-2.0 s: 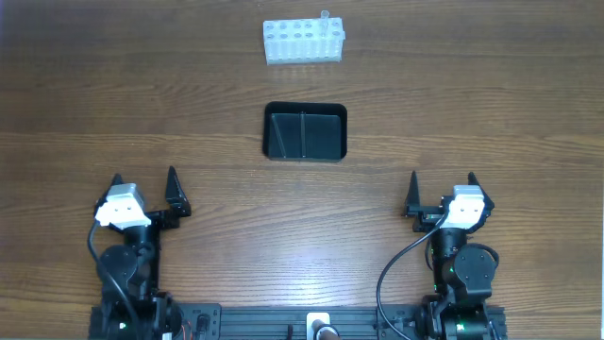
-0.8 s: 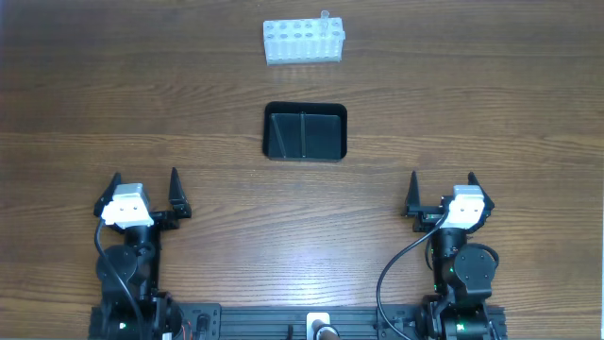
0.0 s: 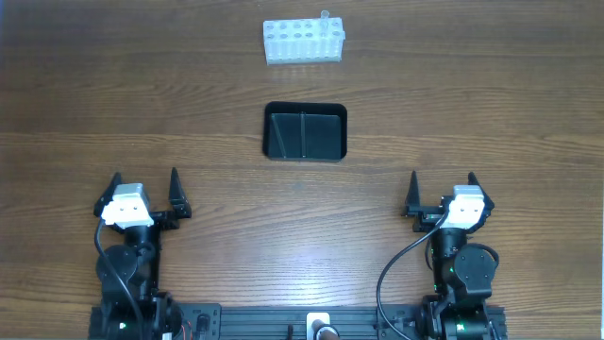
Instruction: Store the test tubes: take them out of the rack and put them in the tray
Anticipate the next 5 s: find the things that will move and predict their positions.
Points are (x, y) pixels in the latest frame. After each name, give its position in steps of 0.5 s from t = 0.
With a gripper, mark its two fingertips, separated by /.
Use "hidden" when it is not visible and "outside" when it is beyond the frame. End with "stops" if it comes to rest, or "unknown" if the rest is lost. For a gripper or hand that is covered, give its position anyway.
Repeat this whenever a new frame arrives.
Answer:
right gripper: (413, 171)/(471, 172) (424, 175)/(485, 176) (422, 118)/(497, 119) (365, 57)/(438, 57) (328, 28)/(396, 28) (309, 21)/(369, 21) (300, 23)/(354, 23) (302, 25)/(347, 25) (303, 26)/(344, 26) (308, 27)/(338, 27) (314, 28)/(333, 28)

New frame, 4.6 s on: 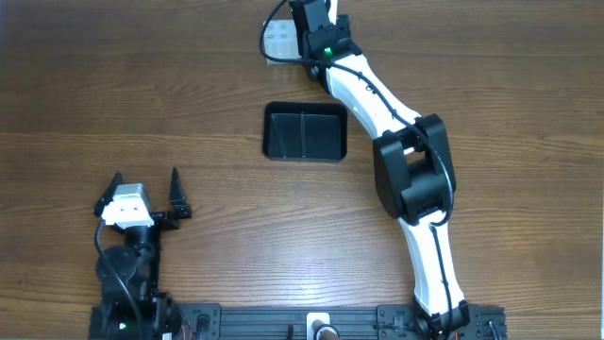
clear test tube: hidden hidden hidden hidden hidden hidden hidden (326, 100) (320, 117) (319, 128) (319, 132)
right gripper: (310, 27)/(337, 27) (315, 28)/(332, 28) (320, 28)/(327, 28) (320, 27)/(327, 27) (321, 25)/(329, 25) (321, 29)/(329, 29) (321, 59)/(328, 59) (322, 91)/(329, 92) (317, 100)/(325, 101) (316, 110)/(324, 111) (316, 115)/(324, 116)

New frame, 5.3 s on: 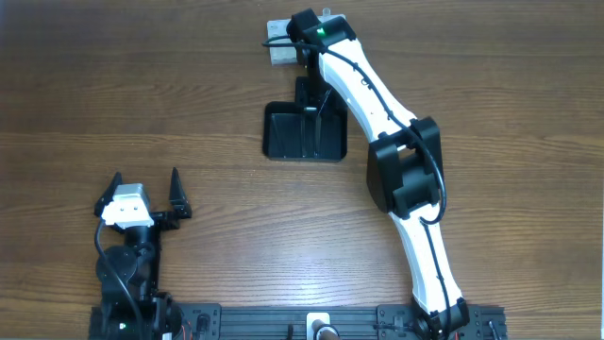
right gripper: (314, 116)/(322, 117) (313, 118)/(321, 119) (313, 118)/(320, 119) (311, 118)/(319, 119) (308, 123)/(326, 122) (311, 103)/(338, 102) (320, 65)/(352, 65) (320, 34)/(353, 34) (314, 22)/(345, 22) (313, 20)/(342, 20) (314, 20)/(339, 20)

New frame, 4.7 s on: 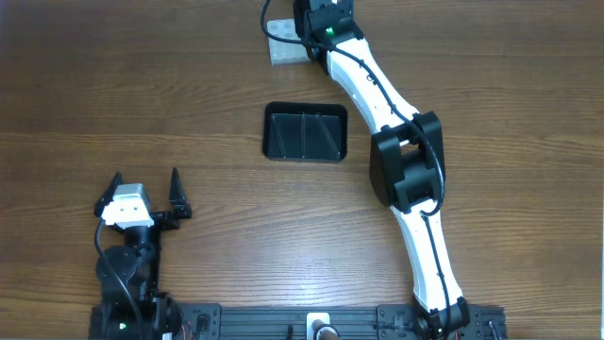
clear test tube: hidden hidden hidden hidden hidden hidden hidden hidden hidden (330, 69) (327, 99)
right gripper: (312, 20)/(341, 20) (315, 19)/(338, 19) (318, 19)/(335, 19) (321, 19)/(332, 19) (322, 19)/(331, 19) (323, 19)/(330, 19) (323, 19)/(330, 19) (324, 17)/(331, 17) (324, 20)/(332, 20) (325, 54)/(333, 55) (323, 86)/(331, 87)

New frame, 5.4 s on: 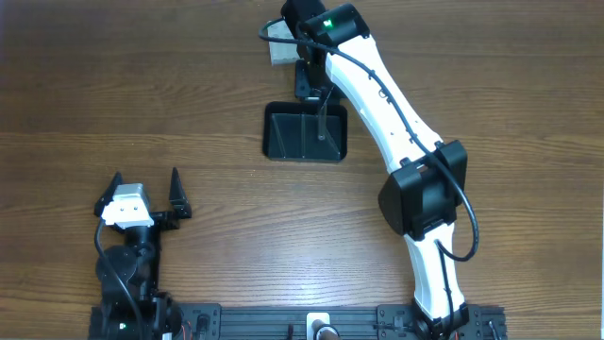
clear test tube: (323, 120) (319, 125) (316, 129) (314, 133) (313, 135) (312, 135) (311, 135) (315, 135) (321, 134) (327, 134) (328, 134)
right gripper: (320, 103)/(327, 104) (316, 108)/(323, 109) (312, 112)/(320, 113) (310, 116)/(318, 117) (309, 118)/(316, 119) (308, 118)/(315, 119) (307, 118)/(315, 119) (313, 117)/(326, 117) (320, 115)/(338, 114) (328, 113)/(351, 111) (380, 118)/(407, 119)

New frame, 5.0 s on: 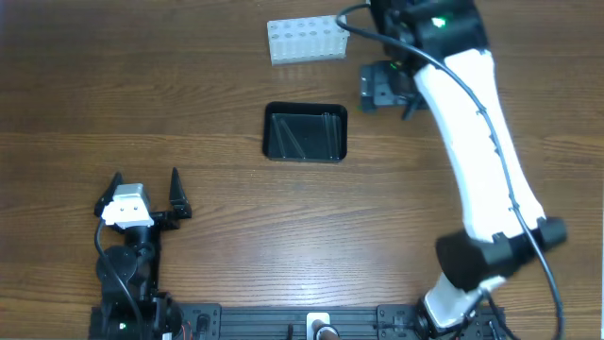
right gripper: (380, 118)/(407, 119) (430, 161)/(471, 164) (426, 141)/(491, 144) (424, 145)/(487, 149) (423, 149)/(483, 154) (423, 156)/(483, 161) (423, 162)/(483, 167) (424, 168)/(482, 174) (416, 170)/(475, 172) stops

